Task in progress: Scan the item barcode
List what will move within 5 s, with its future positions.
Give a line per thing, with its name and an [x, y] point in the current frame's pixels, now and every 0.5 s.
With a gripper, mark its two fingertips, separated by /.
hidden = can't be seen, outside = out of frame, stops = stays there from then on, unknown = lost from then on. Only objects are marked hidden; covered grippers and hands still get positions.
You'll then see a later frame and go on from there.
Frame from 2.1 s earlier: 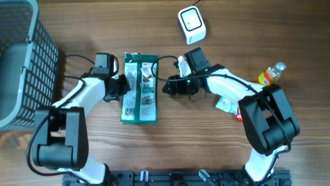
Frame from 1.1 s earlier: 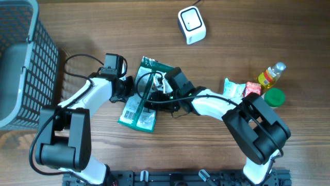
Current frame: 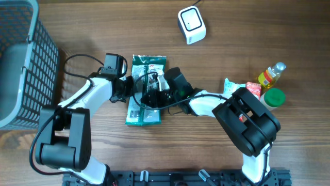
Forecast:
green 3M packet: [146, 90] [145, 89] [148, 79] [152, 32] [165, 3] [168, 2] [171, 1] [173, 1] hidden hidden hidden
robot's left gripper: [131, 92]/[133, 91] [109, 72]/[112, 70] [87, 72]/[103, 62] [84, 77]/[104, 63] stops
robot's right gripper: [142, 101]/[147, 100] [146, 102]/[147, 101] [152, 91]/[152, 91] [163, 48]/[164, 48] [175, 13]/[175, 12] [175, 4]/[175, 4] outside [178, 11]/[178, 11] [178, 27]/[178, 27] [177, 25]/[178, 24] [196, 32]/[196, 32]

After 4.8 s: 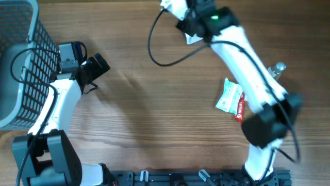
green 3M packet: hidden [205, 74] [201, 88] [198, 94] stops
robot's right gripper: [185, 14]/[185, 13] [205, 73]/[205, 73] [205, 99]/[216, 98] [200, 92]/[225, 90] [183, 55]/[207, 56] [179, 41]/[203, 42] [193, 13]/[223, 15] [290, 38]/outside [313, 84]/outside [262, 91]/[294, 88] [237, 94]/[263, 93]

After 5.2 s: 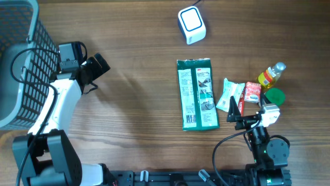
robot's left gripper: [84, 77]/[104, 63] [84, 77]/[104, 63] [84, 77]/[104, 63] [55, 62]/[80, 47] [48, 107]/[76, 96] [51, 95]/[80, 91] [54, 91]/[83, 91] [72, 94]/[96, 90] [82, 102]/[105, 96] stops

